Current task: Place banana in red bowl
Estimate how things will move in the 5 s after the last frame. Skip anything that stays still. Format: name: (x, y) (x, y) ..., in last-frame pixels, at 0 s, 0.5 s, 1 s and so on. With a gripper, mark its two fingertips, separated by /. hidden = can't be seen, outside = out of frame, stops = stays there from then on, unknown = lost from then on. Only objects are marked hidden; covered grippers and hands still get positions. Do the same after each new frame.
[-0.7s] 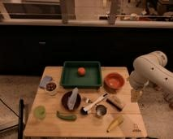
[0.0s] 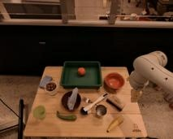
robot's right gripper: (133, 100)/(128, 81) (133, 100)/(128, 81) (132, 103)/(127, 83) (132, 107)/(124, 87) (132, 114)/(123, 93) (130, 121)/(120, 100) (129, 127)/(118, 106) (129, 132)/(116, 111) (129, 135)/(116, 114) (129, 137)/(116, 116) (129, 137)/(117, 118)

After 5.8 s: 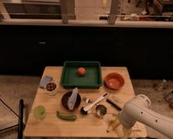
yellow banana: (115, 124) (115, 124) (115, 124) (116, 122) (117, 120) (118, 118) (120, 116) (121, 114) (118, 108) (115, 102) (112, 96)
robot's right gripper: (125, 136)/(113, 115) (124, 134)/(114, 113) (123, 133)/(115, 113) (120, 129)/(115, 117) (120, 123)/(120, 122) (125, 121)/(124, 120) (128, 117)/(128, 116) (127, 116)/(124, 108) (124, 109)/(122, 103) (120, 99)/(119, 98) (115, 93)/(114, 92)

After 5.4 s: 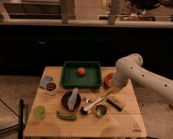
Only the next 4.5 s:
yellow banana: (110, 92) (106, 88) (107, 87) (110, 86) (114, 84) (115, 81) (115, 79) (114, 77) stops
robot's right gripper: (113, 90)/(112, 89) (110, 86)/(109, 85) (112, 86)/(112, 85) (115, 86)/(115, 84) (119, 83)/(119, 82) (120, 80)/(120, 79) (120, 79)/(120, 77) (119, 77)/(119, 76) (118, 80)/(118, 73) (119, 85)/(120, 70)

